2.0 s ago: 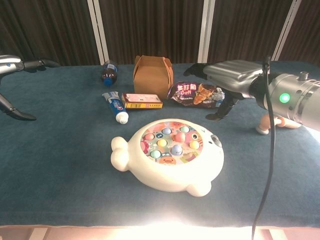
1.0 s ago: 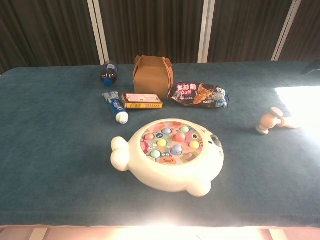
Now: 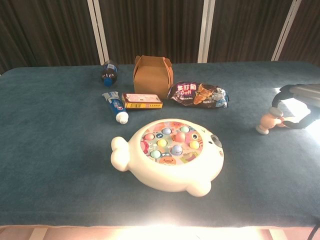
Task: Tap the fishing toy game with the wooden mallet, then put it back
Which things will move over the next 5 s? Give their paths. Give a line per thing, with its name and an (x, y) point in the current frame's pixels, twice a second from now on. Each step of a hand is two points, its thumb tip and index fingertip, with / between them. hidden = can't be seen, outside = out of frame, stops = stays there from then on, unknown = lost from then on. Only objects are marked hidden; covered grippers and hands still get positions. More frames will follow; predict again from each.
peach toy mallet: (276, 121) (276, 121) (276, 121) (276, 121) (278, 122) (277, 122) (276, 121) (274, 121) (274, 114) (268, 103) (223, 96)
right robot hand: (283, 122)/(274, 109) (282, 122)/(273, 109) (281, 126)/(272, 110) (279, 127)/(270, 110) (278, 127)/(270, 112) (277, 127)/(270, 113) (275, 127)/(270, 113) (273, 126)/(270, 112) (271, 119)/(270, 104) (266, 108)/(265, 92) (222, 102)/(215, 85)

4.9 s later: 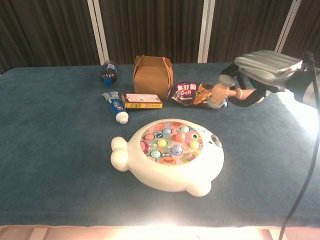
peach toy mallet: (231, 94) (191, 107) (190, 119) (186, 129) (186, 131) (187, 119) (193, 114) (208, 104) (236, 103) (269, 115) (270, 125)
right robot hand: (229, 99)/(223, 83) (195, 113)/(179, 97) (194, 125)/(177, 109) (191, 133)/(174, 116) (191, 134)/(174, 118) (191, 123)/(176, 107) (196, 119)/(183, 104) (210, 109)/(199, 93) (237, 108)/(229, 91) (266, 120)/(262, 105) (266, 130)/(262, 115)

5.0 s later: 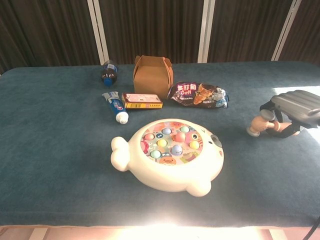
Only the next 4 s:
peach toy mallet: (270, 125) (270, 127) (269, 125) (270, 127) (270, 128) (272, 129) (274, 131) stops
right robot hand: (266, 130)/(262, 115) (267, 132)/(262, 116) (269, 131)/(261, 117) (270, 133)/(260, 117) (273, 135)/(261, 116) (280, 138)/(266, 118) (287, 138)/(272, 119) (293, 134)/(272, 103) outside

